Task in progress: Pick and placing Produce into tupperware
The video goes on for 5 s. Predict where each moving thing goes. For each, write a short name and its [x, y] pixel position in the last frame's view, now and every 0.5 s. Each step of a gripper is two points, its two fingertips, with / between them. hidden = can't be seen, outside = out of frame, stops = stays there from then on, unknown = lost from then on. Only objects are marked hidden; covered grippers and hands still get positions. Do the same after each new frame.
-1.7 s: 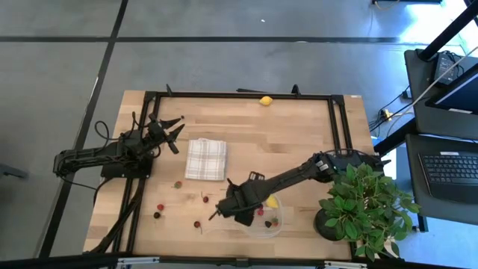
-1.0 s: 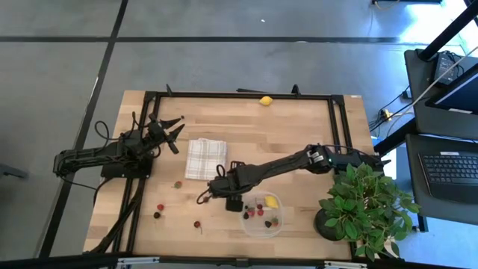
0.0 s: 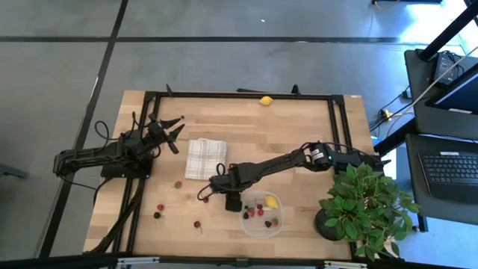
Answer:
robot's right gripper: [231, 196]/[231, 189] [230, 195]/[230, 190] [233, 195]/[234, 190] [244, 197]/[246, 191] [256, 216]/[258, 210] [258, 215]/[261, 209] [258, 211]/[260, 204] [257, 205]/[261, 194] [256, 184]/[259, 171] [263, 168]/[265, 155] [280, 161]/[280, 149]

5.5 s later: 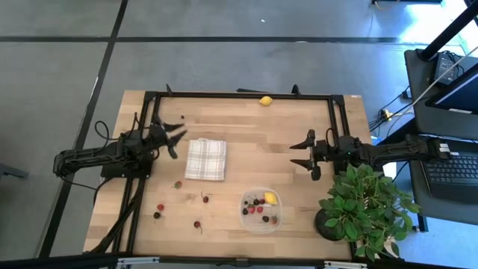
robot's left gripper: [186, 125]/[188, 131] [189, 144]/[189, 151] [203, 169]/[201, 175] [212, 189]/[210, 196] [212, 189]/[212, 195] [210, 192]/[210, 198] [207, 188]/[207, 194] [207, 185]/[208, 196] [209, 188]/[210, 199] [207, 193]/[208, 204] [208, 192]/[208, 203]

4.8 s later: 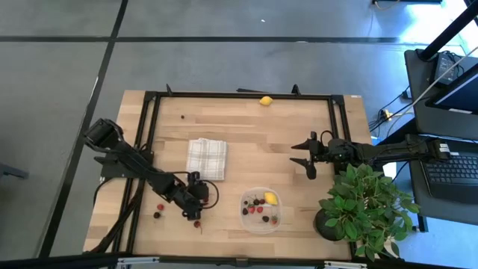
dark red cherry: [205, 199] hidden hidden hidden hidden hidden hidden [255, 200] [254, 202] [253, 202] [245, 205]
robot's left gripper: [208, 192]/[208, 203] [209, 194]/[209, 205] [207, 196]/[207, 205] [206, 196]/[207, 205] [206, 198]/[206, 204] [212, 201]/[212, 206] [245, 191]/[244, 196] [259, 198]/[257, 203] [257, 200]/[256, 205] [257, 199]/[255, 206] [249, 198]/[245, 209]

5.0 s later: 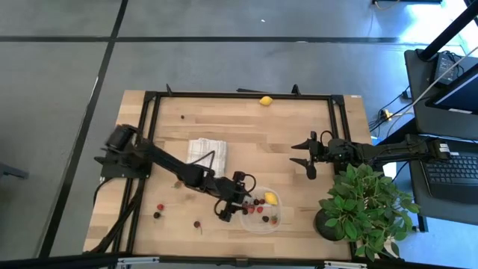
red cherry: [197, 224] hidden hidden hidden hidden hidden hidden hidden hidden [255, 195] [253, 199]
robot's left gripper: [251, 197]/[248, 208] [219, 209]/[216, 221] [205, 218]/[203, 230] [200, 219]/[198, 230] [199, 216]/[196, 227] [199, 217]/[197, 225] [199, 217]/[198, 222] [207, 211]/[206, 216] [241, 196]/[239, 201] [256, 191]/[254, 196] [257, 200]/[255, 205]

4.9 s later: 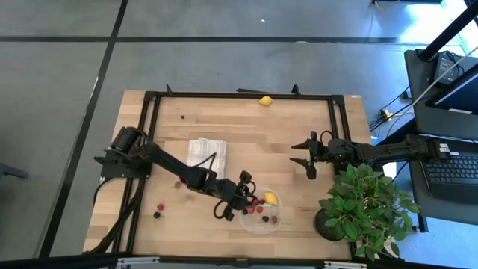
robot's left gripper: [257, 199]/[255, 203] [255, 202]/[253, 207] [256, 203]/[254, 207] [257, 201]/[253, 208] [249, 196]/[245, 204] [200, 174]/[204, 182] [181, 175]/[188, 181] [171, 183]/[178, 188] [172, 185]/[179, 190] [173, 188]/[180, 192] [175, 189]/[177, 190]

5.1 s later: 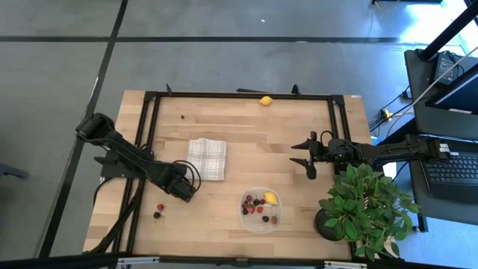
clear plastic tupperware: [261, 211] [261, 211] [261, 211] [261, 211] [261, 211] [261, 211] [261, 211] [261, 211] [253, 207] [234, 197] [234, 197]
blackberry: [256, 202] [256, 202] [256, 202] [256, 202] [256, 202] hidden hidden hidden hidden hidden [235, 186]
strawberry with green top: hidden hidden hidden [245, 184] [260, 198] [261, 205] hidden hidden hidden hidden [235, 193]
yellow lemon: [270, 198] [270, 198] [270, 198] [270, 198] [270, 198] [270, 198] [270, 198] [270, 198] [264, 195] [246, 188] [248, 189]
robot's left gripper: [176, 189]/[177, 190] [177, 189]/[177, 189] [203, 185]/[203, 185] [244, 184]/[244, 184] [254, 205]/[254, 205] [254, 204]/[254, 204] [253, 203]/[253, 203] [253, 202]/[253, 203] [247, 199]/[246, 202] [230, 173]/[232, 183] [220, 163]/[223, 174]

